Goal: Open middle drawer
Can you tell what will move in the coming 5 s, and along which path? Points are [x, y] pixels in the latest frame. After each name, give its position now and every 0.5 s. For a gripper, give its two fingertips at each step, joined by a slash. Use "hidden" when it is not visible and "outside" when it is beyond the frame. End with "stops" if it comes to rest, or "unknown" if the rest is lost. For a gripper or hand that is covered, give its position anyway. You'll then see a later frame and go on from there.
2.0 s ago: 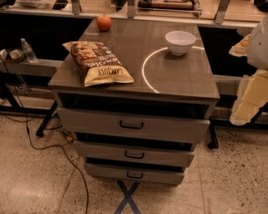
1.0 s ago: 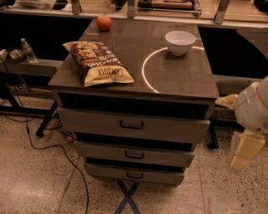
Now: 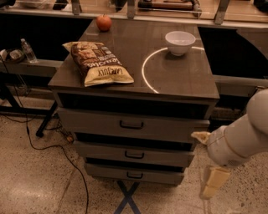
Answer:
gray drawer with black handle: [134, 151] [134, 151] [134, 151] [134, 151] [134, 151] [134, 151] [134, 151] [134, 151] [134, 151] [133, 155] [132, 159]
robot gripper: [192, 135]/[205, 197] [177, 145]/[184, 200] [167, 150]/[173, 199] [164, 151]/[171, 199] [162, 153]/[166, 199] [161, 152]/[162, 196] [163, 146]/[160, 188] [163, 144]/[158, 184] [163, 145]/[157, 180] [163, 154]/[158, 174] [162, 163]/[160, 172]

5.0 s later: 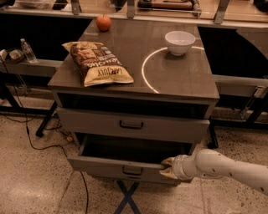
gray drawer with black handle: [132, 159] [132, 160] [132, 161] [131, 163] [131, 165] stops
robot gripper: [162, 163]/[160, 172] [162, 165]/[160, 175] [162, 168]/[162, 176] [163, 171]/[162, 180] [165, 175]/[164, 183] [167, 178]/[166, 186] [167, 180]/[166, 188] [169, 164]/[166, 191] [171, 148]/[165, 194] [162, 153]/[159, 176] [157, 158]/[156, 162]

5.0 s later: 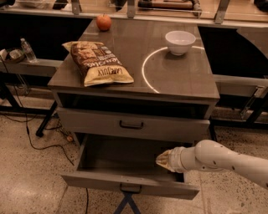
gray drawer with black handle: [131, 167] [131, 167] [131, 167] [131, 167] [131, 167] [131, 170] [130, 173] [130, 175] [129, 178] stops
robot gripper: [157, 158]/[156, 162] [156, 160]/[156, 163] [155, 164]/[154, 167] [153, 167]/[152, 171] [152, 171]/[152, 175] [157, 179]/[156, 184] [160, 185]/[159, 191] [160, 189]/[159, 194] [159, 195]/[158, 200] [158, 196]/[157, 201] [161, 184]/[160, 191]

